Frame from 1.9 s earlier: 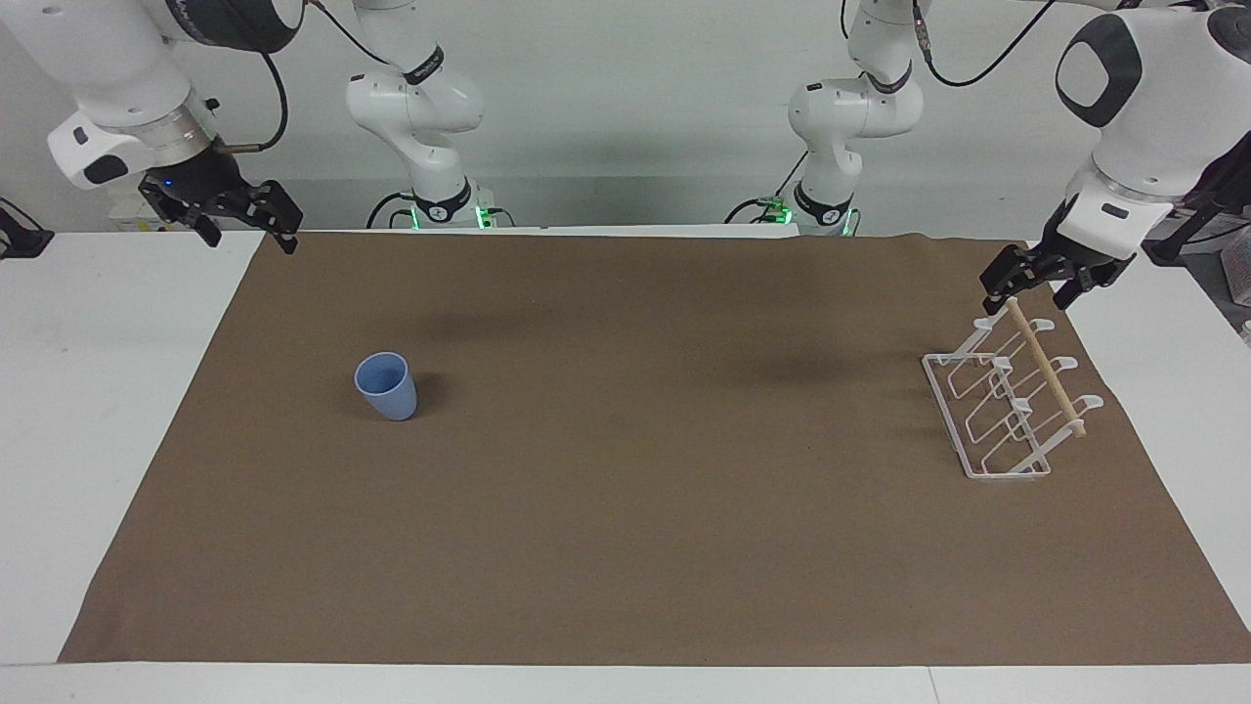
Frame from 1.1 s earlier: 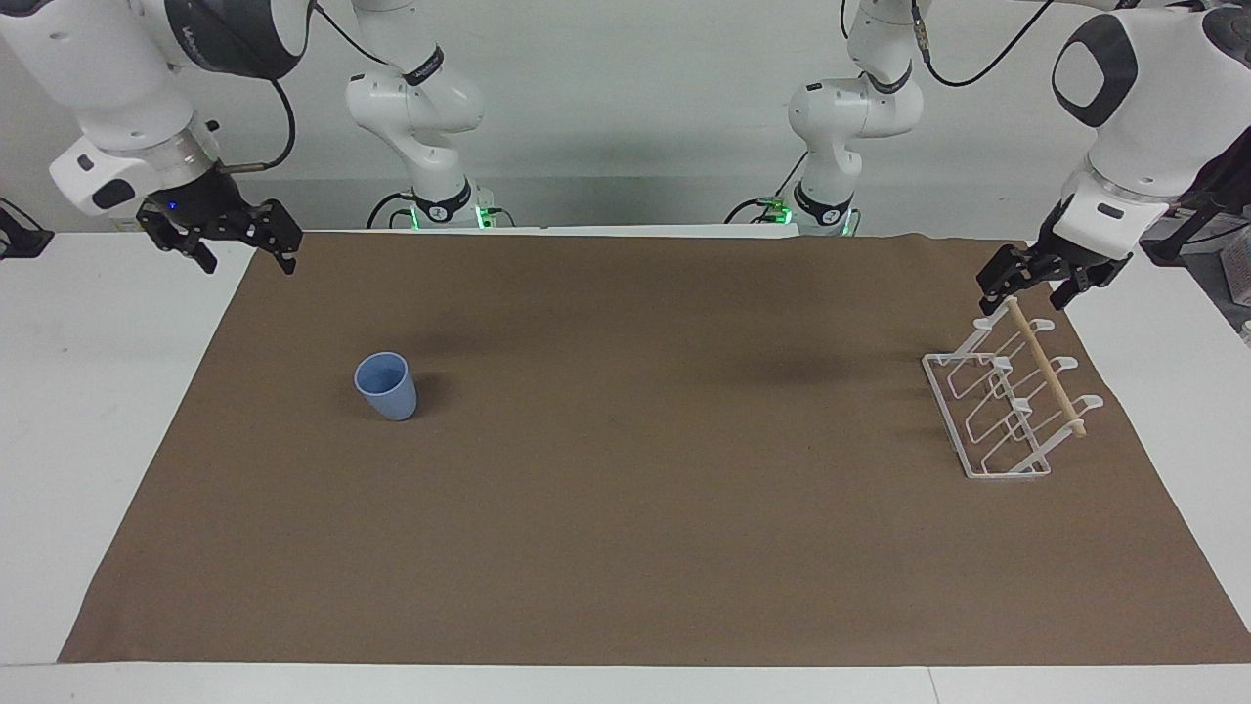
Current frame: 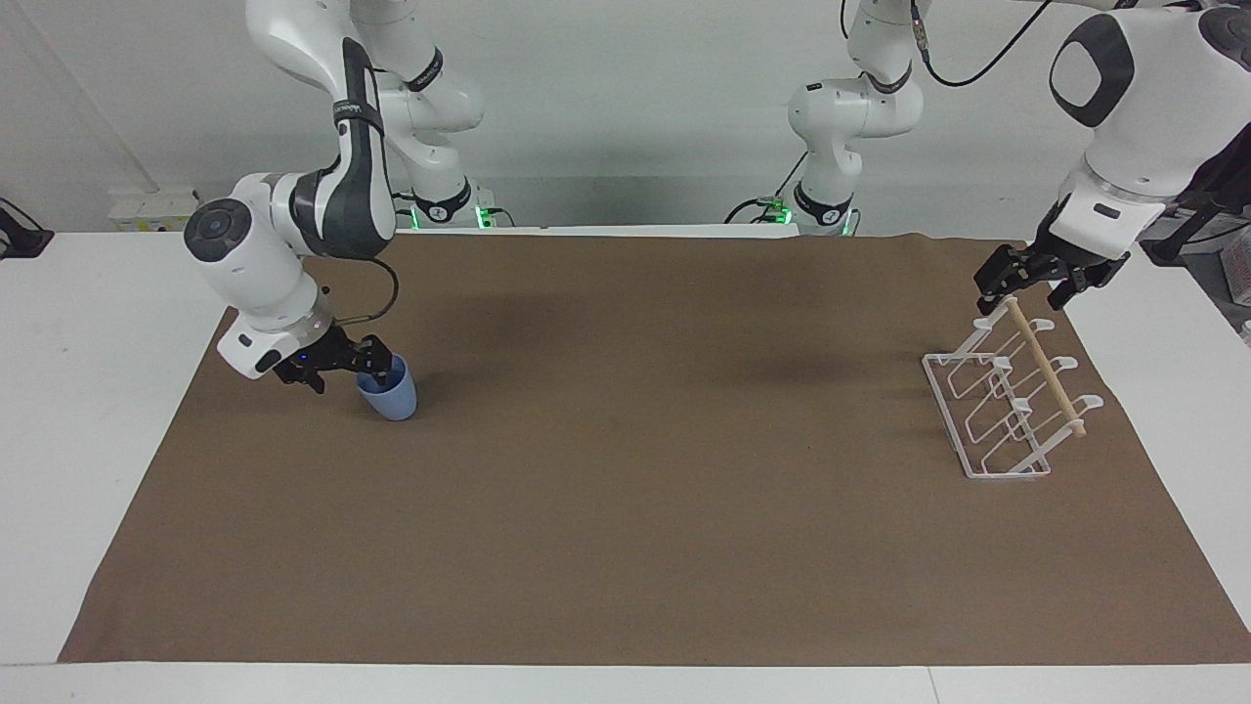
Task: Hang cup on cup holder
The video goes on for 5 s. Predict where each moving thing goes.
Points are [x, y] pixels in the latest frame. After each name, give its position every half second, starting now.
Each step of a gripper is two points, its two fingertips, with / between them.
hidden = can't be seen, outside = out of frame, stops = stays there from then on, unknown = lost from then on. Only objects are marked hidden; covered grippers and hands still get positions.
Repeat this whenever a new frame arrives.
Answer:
blue cup: [387, 385] [387, 385] [387, 385] [396, 377] [499, 329] [584, 311] [608, 303] [612, 298] [616, 296] [624, 294] [628, 293]
robot's left gripper: [988, 308]/[1053, 303] [988, 308]/[1053, 303] [988, 308]/[1053, 303] [987, 308]/[1052, 303] [987, 308]/[1053, 303] [992, 304]/[1056, 298] [997, 301]/[1061, 292] [869, 306]/[905, 281] [786, 318]/[786, 277] [704, 322]/[698, 277] [664, 316]/[657, 270]
robot's right gripper: [324, 388]/[381, 381] [336, 391]/[385, 384] [360, 392]/[374, 390] [370, 383]/[373, 382] [475, 340]/[477, 339] [567, 318]/[568, 317] [589, 308]/[590, 307] [590, 304]/[592, 303] [596, 301]/[597, 300] [606, 299]/[607, 299] [607, 299]/[608, 298]

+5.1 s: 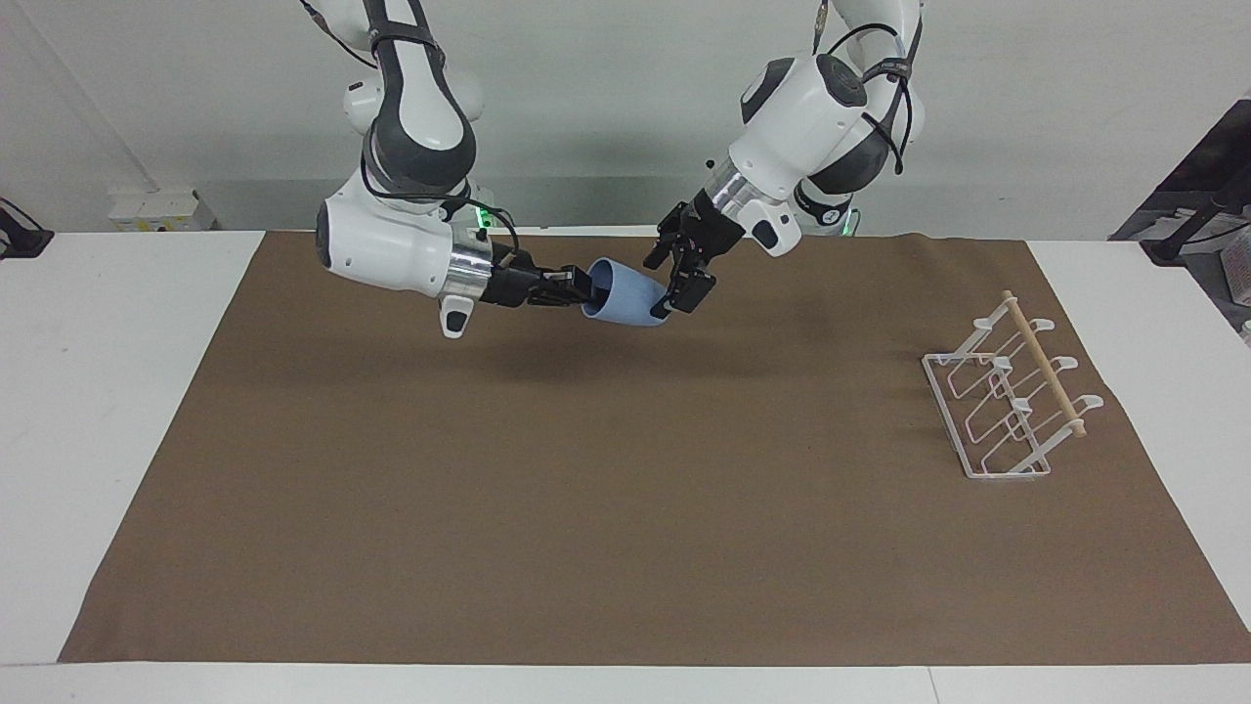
blue cup: [628, 293] [627, 293] [624, 295] [622, 295] [645, 297] [796, 335] [986, 344] [1083, 368] [1074, 383] [1058, 387] [1048, 389]
robot's left gripper: [658, 315]/[650, 269] [642, 336]/[628, 292] [633, 336]/[621, 297] [631, 333]/[619, 297] [654, 331]/[645, 293] [811, 364]/[796, 327] [1018, 363]/[993, 327] [1128, 385]/[1113, 343] [1105, 413]/[1101, 366] [1080, 412]/[1079, 365] [1071, 415]/[1069, 369]
robot's right gripper: [606, 299]/[608, 298] [606, 299]/[608, 298] [603, 301]/[605, 301] [601, 301]/[605, 300] [531, 314]/[563, 302] [369, 314]/[424, 310] [249, 244]/[320, 251] [223, 238]/[294, 243] [230, 239]/[301, 244] stops

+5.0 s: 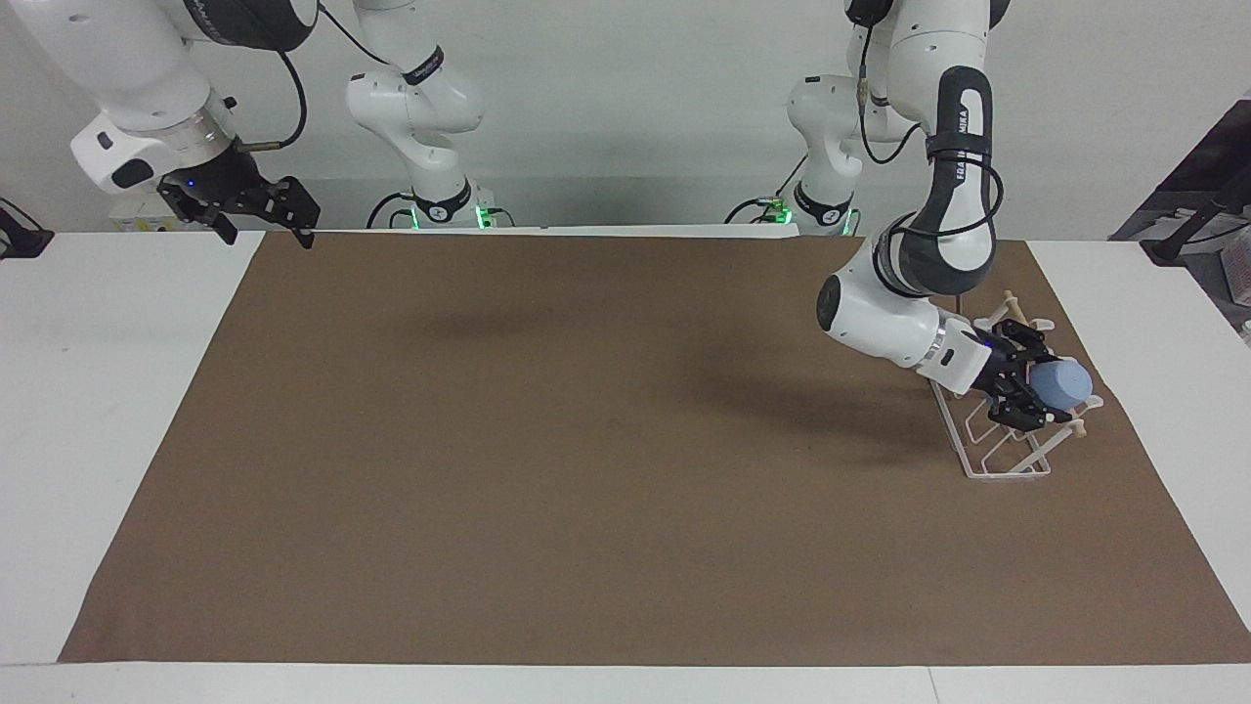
blue cup: [1048, 389] [1044, 397] [1037, 403] [1012, 414] [998, 422] stops
robot's left gripper: [1071, 415]/[1070, 369] [1069, 422]/[1066, 378] [1060, 428]/[1058, 385] [1046, 430]/[1044, 376] [1039, 412]/[1041, 355] [983, 407]/[1000, 356] [959, 372]/[1007, 340] [962, 322]/[1028, 313] [975, 308]/[1045, 303] [972, 299]/[1040, 294] [973, 298]/[1040, 293]

